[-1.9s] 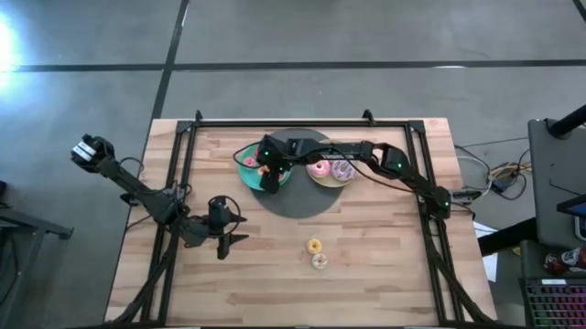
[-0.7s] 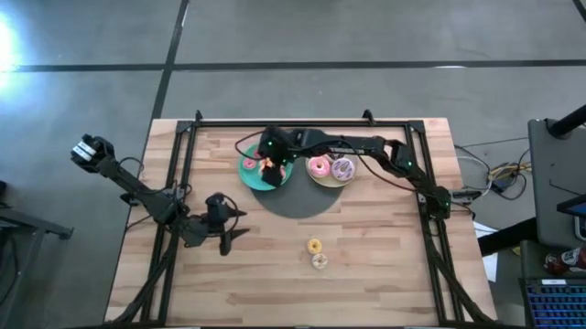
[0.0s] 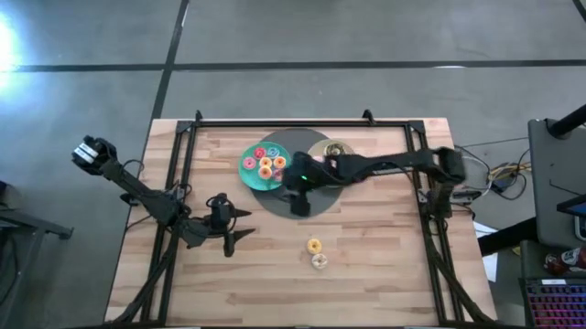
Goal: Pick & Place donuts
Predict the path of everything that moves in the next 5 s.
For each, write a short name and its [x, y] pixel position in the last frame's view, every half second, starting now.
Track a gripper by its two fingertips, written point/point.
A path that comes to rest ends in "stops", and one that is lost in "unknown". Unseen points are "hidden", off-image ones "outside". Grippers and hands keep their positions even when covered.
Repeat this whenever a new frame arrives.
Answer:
robot's left gripper: [251, 214]/[254, 228] [261, 219]/[263, 234] [284, 229]/[285, 245] [309, 236]/[308, 251] [317, 239]/[315, 253] stops
robot's right gripper: [283, 195]/[284, 180] [312, 216]/[313, 201] [324, 236]/[323, 222] [331, 247]/[331, 232] [341, 249]/[341, 236] stops

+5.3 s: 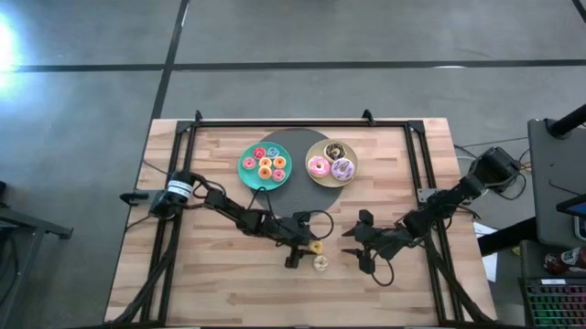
small yellow donut: [316, 247] [315, 243] [310, 228] [296, 208] [271, 186] [251, 167] [250, 164] [252, 168] stops
robot's left gripper: [319, 242]/[317, 253] [320, 241]/[318, 252] [313, 221]/[313, 232] [298, 201]/[300, 213] [272, 180]/[275, 190] [246, 163]/[252, 171] [249, 158]/[255, 166] [250, 165]/[256, 173] stops

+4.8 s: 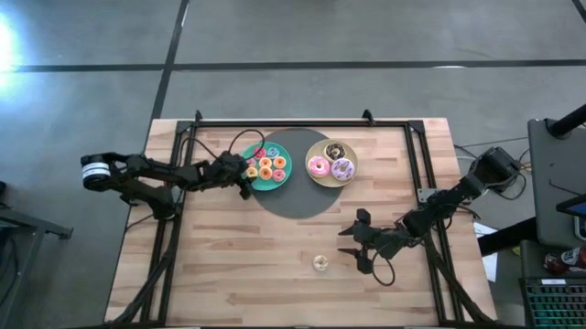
small white donut: [320, 263] [320, 263] [320, 263] [320, 263] [320, 263] [320, 263] [320, 264] [320, 265] [317, 260] [304, 245] [285, 213]
robot's left gripper: [250, 168]/[256, 177] [250, 168]/[256, 177] [249, 167]/[255, 175] [250, 169]/[257, 179] [255, 167]/[263, 180] [266, 180]/[269, 197] [259, 202]/[260, 222] [258, 202]/[260, 221] [258, 202]/[259, 221] [249, 192]/[254, 211] [239, 194]/[244, 210]
robot's right gripper: [338, 248]/[338, 235] [338, 248]/[338, 235] [338, 248]/[338, 235] [338, 248]/[338, 235] [337, 251]/[337, 238] [323, 271]/[321, 256] [318, 274]/[316, 255] [317, 273]/[316, 255] [318, 270]/[317, 256] [309, 255]/[308, 243] [284, 222]/[285, 210]

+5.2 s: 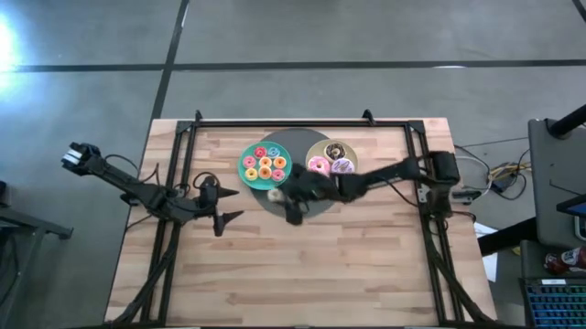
small white donut: [276, 196] [259, 177] [263, 179] stops
robot's left gripper: [239, 193]/[243, 210] [238, 191]/[242, 208] [237, 190]/[241, 208] [237, 190]/[241, 208] [238, 188]/[242, 206] [236, 179]/[240, 199] [239, 164]/[244, 183] [238, 166]/[243, 184] [235, 166]/[240, 184] [230, 171]/[234, 189] [229, 172]/[232, 191]
robot's right gripper: [275, 203]/[276, 191] [257, 186]/[260, 176] [260, 184]/[263, 174] [260, 185]/[264, 170] [267, 177]/[271, 158] [304, 187]/[306, 166] [348, 194]/[348, 172] [359, 198]/[359, 177] [360, 198]/[360, 177] [362, 198]/[362, 177] [362, 202]/[362, 180]

